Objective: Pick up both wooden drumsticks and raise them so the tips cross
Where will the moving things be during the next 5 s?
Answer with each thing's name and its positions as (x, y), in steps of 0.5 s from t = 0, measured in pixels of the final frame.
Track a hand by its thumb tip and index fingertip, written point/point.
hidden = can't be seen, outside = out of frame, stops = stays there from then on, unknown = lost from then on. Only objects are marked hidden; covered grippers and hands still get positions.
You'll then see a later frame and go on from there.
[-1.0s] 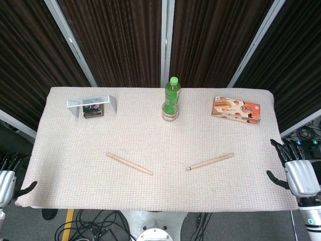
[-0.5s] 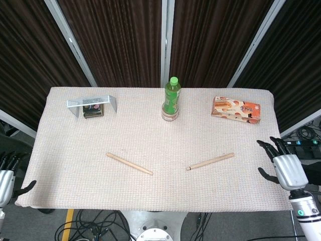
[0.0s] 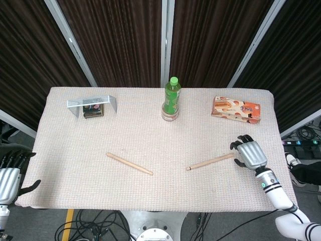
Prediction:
wooden drumstick: (129, 164) (129, 164) (129, 164) (129, 164) (129, 164) (129, 164) (129, 164) (129, 164) (130, 163) (131, 162) (132, 158)
wooden drumstick: (210, 162) (210, 162) (210, 162) (210, 161) (209, 158) (216, 147) (224, 143) (227, 143) (227, 144) (226, 146) (223, 151)
left robot hand: (40, 181)/(36, 154) (39, 182)/(34, 155) (38, 183)/(34, 156) (38, 185)/(33, 158) (44, 180)/(43, 153) (80, 162)/(85, 146) (103, 158)/(112, 144) (111, 160)/(121, 146) (113, 162)/(123, 149) (114, 162)/(121, 152) (116, 163)/(116, 157)
right robot hand: (235, 160)/(231, 148) (227, 161)/(224, 153) (225, 160)/(221, 154) (223, 160)/(219, 154) (223, 157)/(220, 152) (231, 148)/(230, 142) (240, 146)/(238, 140) (242, 146)/(241, 141) (242, 147)/(241, 142) (241, 150)/(240, 144) (236, 156)/(235, 151)

